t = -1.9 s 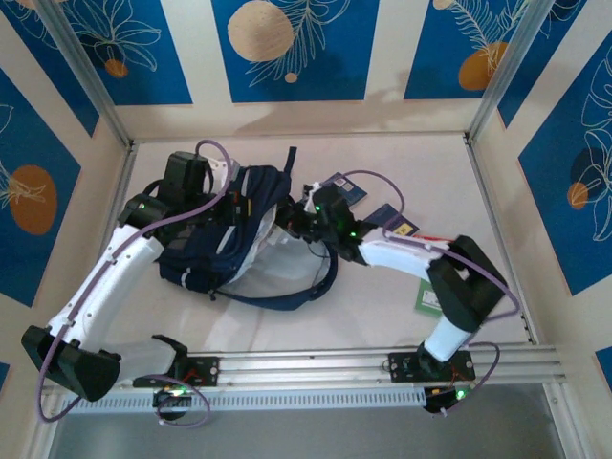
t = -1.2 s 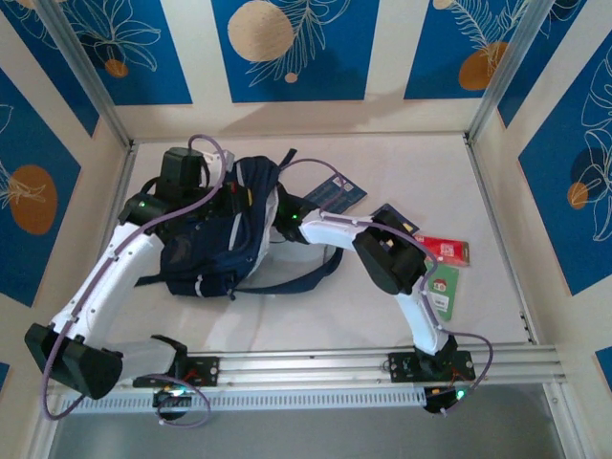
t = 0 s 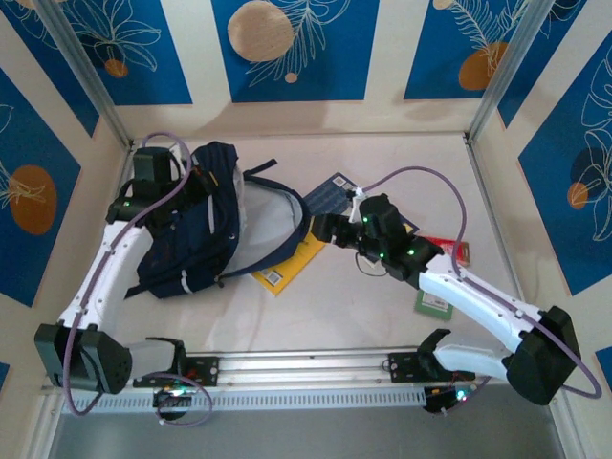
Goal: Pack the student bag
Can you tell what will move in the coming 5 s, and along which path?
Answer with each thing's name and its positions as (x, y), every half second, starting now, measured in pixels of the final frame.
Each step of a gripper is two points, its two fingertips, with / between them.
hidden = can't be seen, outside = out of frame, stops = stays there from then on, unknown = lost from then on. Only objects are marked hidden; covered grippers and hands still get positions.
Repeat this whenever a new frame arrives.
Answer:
navy backpack: (218, 222) (214, 230) (212, 234) stops
green book: (437, 291) (437, 291) (428, 291) (407, 293) (394, 294) (387, 292) (369, 287) (354, 284) (351, 281) (351, 279) (359, 277)
robot's left gripper: (212, 181)/(212, 181) (232, 209)/(245, 203) (247, 207)/(262, 204) (249, 206)/(264, 203) (254, 209)/(268, 206) (290, 233)/(304, 235) (316, 269)/(330, 271) (324, 282)/(337, 282) (326, 282)/(338, 282) (327, 282)/(339, 282) (334, 283)/(345, 283)
robot's right gripper: (313, 221)/(332, 224) (374, 224)/(394, 236) (429, 245)/(451, 267) (405, 249)/(420, 270) (379, 258)/(402, 279) (399, 277)/(422, 297) (369, 261)/(388, 277) (370, 278)/(387, 292) (361, 273)/(373, 283) (358, 270)/(370, 280) (351, 263)/(362, 275)

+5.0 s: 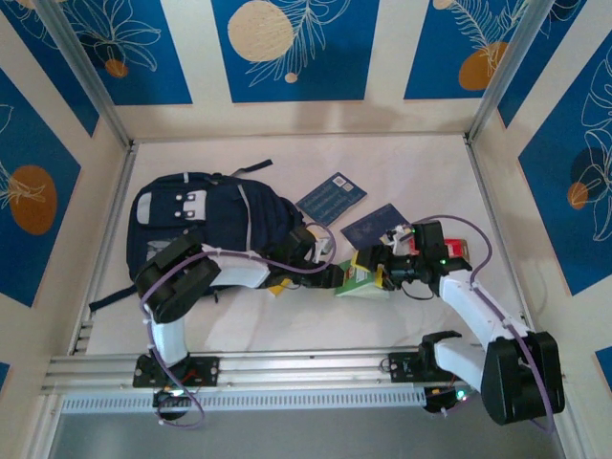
green book: (359, 277) (359, 277) (359, 274) (352, 258) (346, 242) (342, 239) (343, 239) (345, 240) (353, 243) (362, 249) (363, 259)
robot's left gripper: (334, 282)/(345, 283) (333, 285)/(344, 285) (324, 280)/(337, 279) (325, 253)/(334, 244) (337, 237)/(337, 234) (335, 234)/(335, 231) (336, 236)/(336, 233) (335, 235)/(336, 233) (317, 238)/(326, 233) (243, 218)/(278, 213) (232, 212)/(266, 209)
robot's right gripper: (351, 262)/(362, 274) (357, 269)/(367, 278) (365, 273)/(367, 275) (359, 248)/(360, 250) (358, 242)/(360, 246) (358, 236)/(368, 252) (354, 231)/(354, 242) (356, 240)/(356, 243) (365, 241)/(365, 243) (371, 249)/(373, 252) (371, 259)/(373, 261)

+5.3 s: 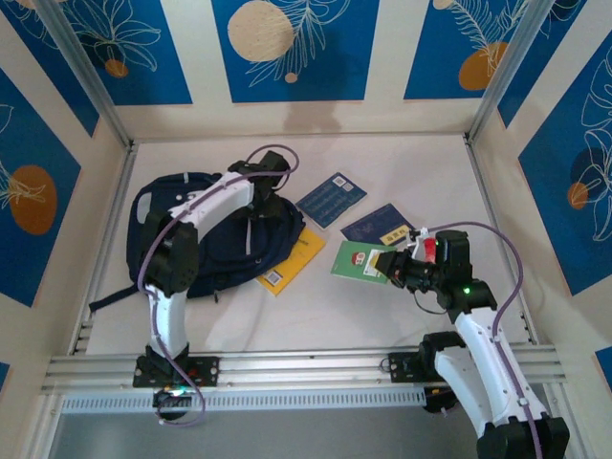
navy backpack: (212, 234) (211, 234) (221, 236) (234, 237) (249, 242) (253, 246) (256, 243) (256, 238) (256, 232) (253, 227) (234, 222)
green book: (363, 262) (363, 266) (366, 263) (370, 257) (374, 237) (333, 247) (297, 249) hidden hidden hidden hidden
yellow book: (283, 254) (283, 254) (287, 259) (292, 264) hidden hidden hidden hidden hidden (292, 264) (292, 264)
robot's left gripper: (240, 214)/(268, 213) (253, 222)/(258, 221) (255, 214)/(255, 214) (248, 213)/(248, 213) (252, 216)/(252, 216) (255, 222)/(255, 222) (261, 215)/(261, 215) (266, 209)/(266, 209) (269, 198)/(269, 198) (249, 184)/(249, 184) (225, 174)/(225, 174)
robot's right gripper: (372, 261)/(374, 264) (370, 266)/(372, 268) (372, 265)/(374, 267) (377, 257)/(379, 260) (382, 239)/(384, 241) (345, 245)/(347, 246) (302, 251)/(304, 253) (261, 251)/(263, 252) (224, 255)/(230, 258) (229, 246)/(247, 249) (272, 217)/(290, 221)

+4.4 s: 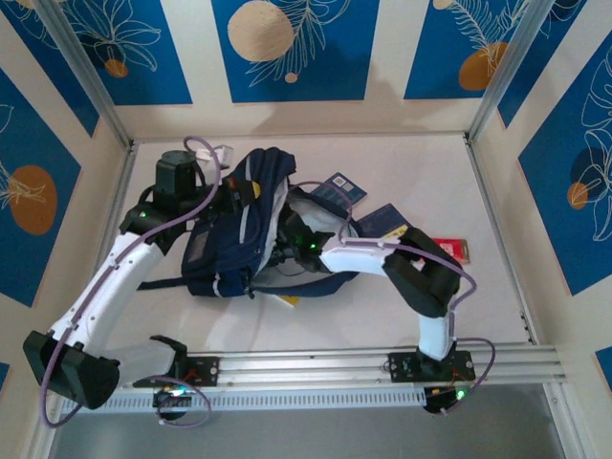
navy backpack: (256, 228) (238, 223) (220, 218) (202, 224) (199, 228) (199, 232) (204, 235) (211, 237) (216, 239) stops
yellow book: (292, 264) (292, 264) (292, 264) (292, 264) (292, 264) (292, 264) (297, 267) (305, 272) stops
robot's left gripper: (257, 187)/(257, 187) (230, 175)/(230, 175) (205, 170)/(205, 170) (209, 175)/(210, 174) (224, 193)/(241, 186) (264, 249)/(283, 248) (266, 254)/(285, 255) (283, 263)/(301, 262) (287, 269)/(304, 268) stops
robot's right gripper: (225, 251)/(242, 255) (264, 222)/(283, 227) (289, 214)/(306, 219) (307, 226)/(324, 232) (315, 238)/(331, 243) (313, 250)/(328, 255) (319, 263)/(335, 270) (325, 265)/(341, 275) (323, 263)/(338, 275) stops

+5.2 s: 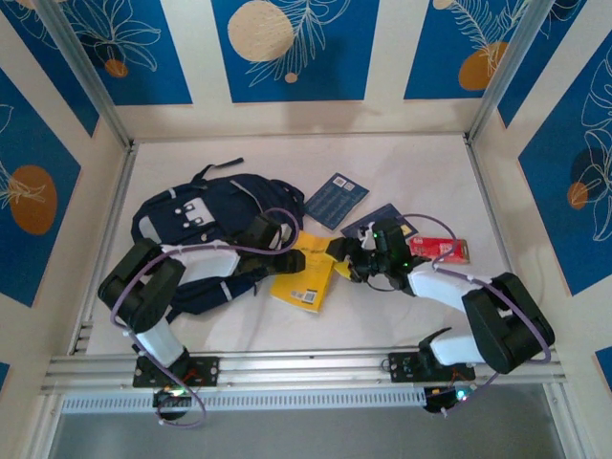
yellow book: (305, 272) (307, 271) (310, 270) (317, 263) (324, 250) (322, 252) (321, 260) (321, 263) (317, 265) (312, 251) (304, 215)
robot's left gripper: (288, 269)/(304, 268) (291, 269)/(306, 267) (291, 269)/(308, 267) (280, 264)/(300, 264) (273, 248)/(294, 255) (289, 243)/(299, 258) (299, 260)/(299, 261) (295, 260)/(294, 275) (303, 269)/(302, 277) (298, 263)/(298, 267) (297, 227)/(297, 228)
robot's right gripper: (323, 252)/(333, 265) (312, 251)/(321, 263) (318, 264)/(322, 268) (327, 260)/(330, 262) (327, 249)/(329, 249) (333, 259)/(333, 255) (335, 264)/(335, 260) (335, 266)/(335, 262) (333, 268)/(332, 264) (339, 260)/(343, 240) (352, 220)/(361, 218)

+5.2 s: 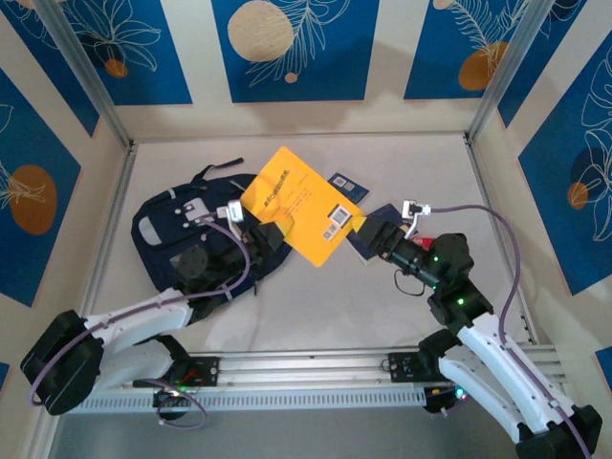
navy backpack: (216, 239) (216, 239) (216, 239) (216, 239) (216, 239) (216, 239) (216, 239) (216, 239) (216, 239) (239, 245) (252, 251)
yellow book: (301, 206) (295, 197) (295, 200) (303, 206) (306, 207) (316, 210) (340, 226) (359, 244) (361, 254) (367, 245) (351, 243)
blue book with white barcode: (336, 201) (336, 201) (336, 201) (336, 201) (336, 201) (336, 201) (336, 201) (336, 201) (336, 201) (349, 217) (354, 224)
navy book with yellow label: (379, 232) (379, 232) (379, 232) (379, 232) (379, 232) (379, 232) (379, 232) (379, 232) (379, 232) (401, 232) (409, 231)
red flat box: (440, 251) (440, 251) (440, 251) (440, 251) (440, 251) (440, 251) (440, 251) (440, 251) (440, 251) (456, 258) (463, 261)
robot's left gripper: (290, 219)/(290, 220) (284, 212)/(283, 213) (283, 214)/(283, 215) (292, 219)/(292, 219) (295, 219)/(295, 220) (297, 219)/(297, 220) (265, 211)/(283, 208) (242, 205)/(268, 195) (259, 205)/(264, 203) (278, 212)/(278, 212) (277, 223)/(277, 223)
robot's right gripper: (354, 219)/(361, 224) (344, 222)/(346, 224) (351, 229)/(351, 227) (331, 227)/(334, 225) (323, 226)/(324, 226) (325, 225)/(326, 225) (358, 237)/(361, 237) (366, 253)/(370, 254) (367, 263)/(371, 265) (374, 256)/(378, 257) (362, 254)/(365, 255)

